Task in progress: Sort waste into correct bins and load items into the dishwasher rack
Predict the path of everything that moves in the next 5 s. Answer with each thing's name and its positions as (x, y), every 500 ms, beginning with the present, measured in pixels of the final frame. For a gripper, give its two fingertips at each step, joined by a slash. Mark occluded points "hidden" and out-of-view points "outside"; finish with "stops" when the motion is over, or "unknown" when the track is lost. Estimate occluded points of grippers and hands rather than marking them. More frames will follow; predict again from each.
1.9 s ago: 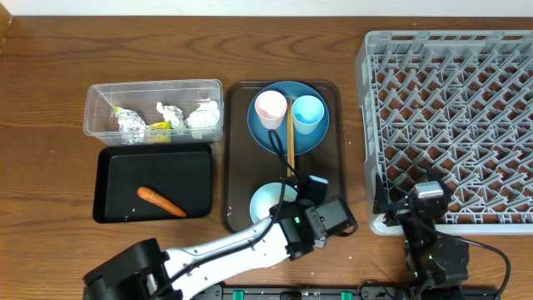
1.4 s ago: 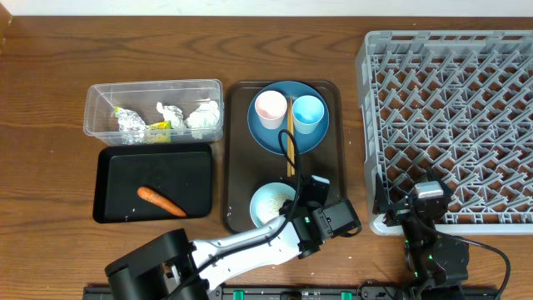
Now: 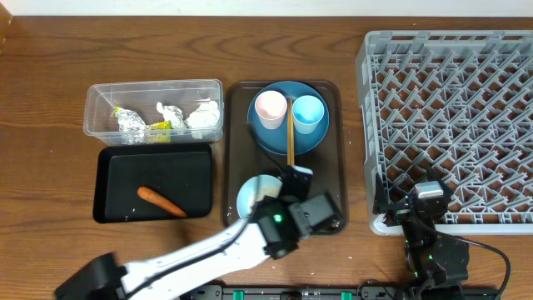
light blue bowl: (262, 199) (227, 179) hidden (175, 166) (177, 167) (171, 165) (165, 166) (162, 169) (160, 173) (161, 173) (176, 178)
white rice: (264, 199) (230, 178) hidden (168, 178) (169, 184) stops
robot's left gripper: (288, 205)/(289, 206) (232, 171)/(233, 171) (176, 155)/(177, 155) (182, 148)/(182, 148) (171, 154)/(172, 153) (160, 153)/(160, 153) (153, 157)/(153, 156) (147, 162)/(147, 161) (146, 163)/(146, 162) (150, 165)/(150, 164) (171, 160)/(171, 159)

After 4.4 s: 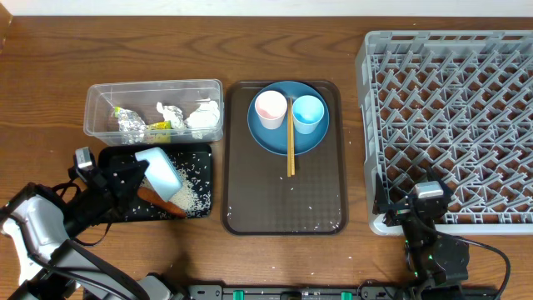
light blue bowl: (159, 173) (169, 175) (197, 188) (223, 204) (256, 212) (259, 214) (259, 207) (259, 200) stops
robot's left gripper: (147, 163)/(147, 163) (161, 160)/(162, 159) (212, 176)/(213, 176) (248, 202)/(249, 202) (278, 219)/(279, 219) (280, 221)/(284, 222) (285, 206)/(286, 206) (282, 200)/(283, 200) (279, 193)/(287, 195) (238, 172)/(257, 172) (192, 179)/(222, 174)

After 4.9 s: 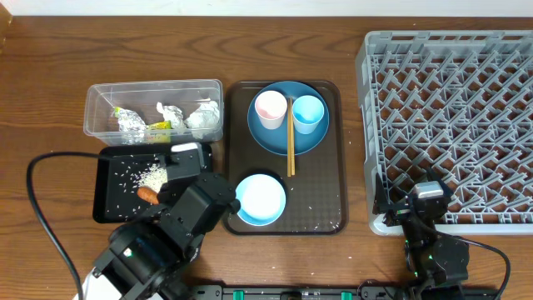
robot's left gripper: (192, 179)/(221, 174) (201, 173)/(232, 168) (232, 164)/(262, 161) (250, 156)/(276, 156) (237, 182)/(262, 183) (209, 186)/(235, 184) (180, 171)/(213, 161) (166, 170)/(206, 156) stops
robot's right gripper: (378, 174)/(424, 167) (378, 174)/(424, 167) (378, 174)/(424, 167) (378, 174)/(424, 167) (378, 174)/(424, 167) (378, 173)/(424, 166) (375, 178)/(419, 166) (365, 148)/(408, 139) (329, 139)/(333, 139) (299, 143)/(310, 144) (297, 156)/(304, 157)

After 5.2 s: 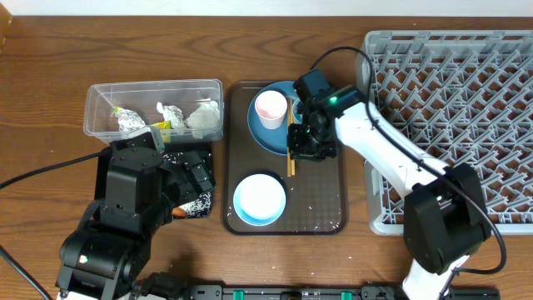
robot's right gripper: (291, 156)/(299, 157) (287, 157)/(295, 158) (281, 155)/(316, 161) (305, 165)/(309, 165) (298, 171)/(302, 172) (303, 169)/(306, 170) (293, 163)/(297, 165) (284, 165)/(289, 166) (285, 163)/(290, 165) (284, 162)/(289, 164) (278, 163)/(284, 165)

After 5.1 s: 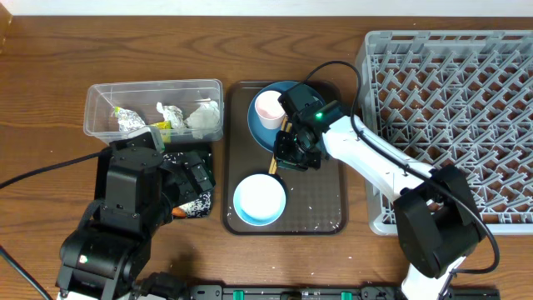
robot's right gripper: (278, 163)/(284, 165) (276, 159)/(282, 161) (277, 159)/(283, 161) (273, 159)/(279, 160) (273, 160)/(279, 161) (272, 157)/(278, 159) (270, 162)/(276, 163) (273, 165)/(277, 166) (286, 167)/(290, 168) (286, 164)/(293, 166) (291, 162)/(291, 162)

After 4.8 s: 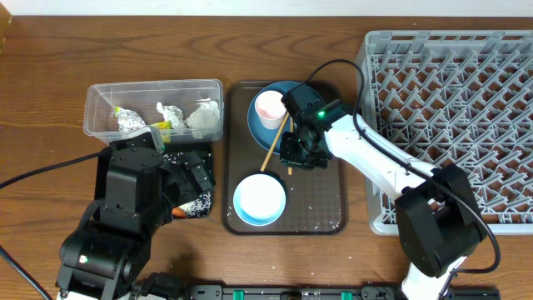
wooden chopstick: (291, 136) (291, 134) (314, 103) (352, 83) (401, 73) (397, 85) (391, 95) (389, 103) (386, 118) (383, 135) (383, 135)
robot's right gripper: (289, 163)/(293, 163) (291, 161)/(292, 161) (305, 139)/(305, 139) (401, 119)/(401, 119) (412, 118)/(412, 118) (403, 127)/(403, 127) (398, 133)/(398, 133) (395, 139)/(395, 139) (389, 145)/(394, 145) (383, 150)/(392, 151) (330, 132)/(345, 138)

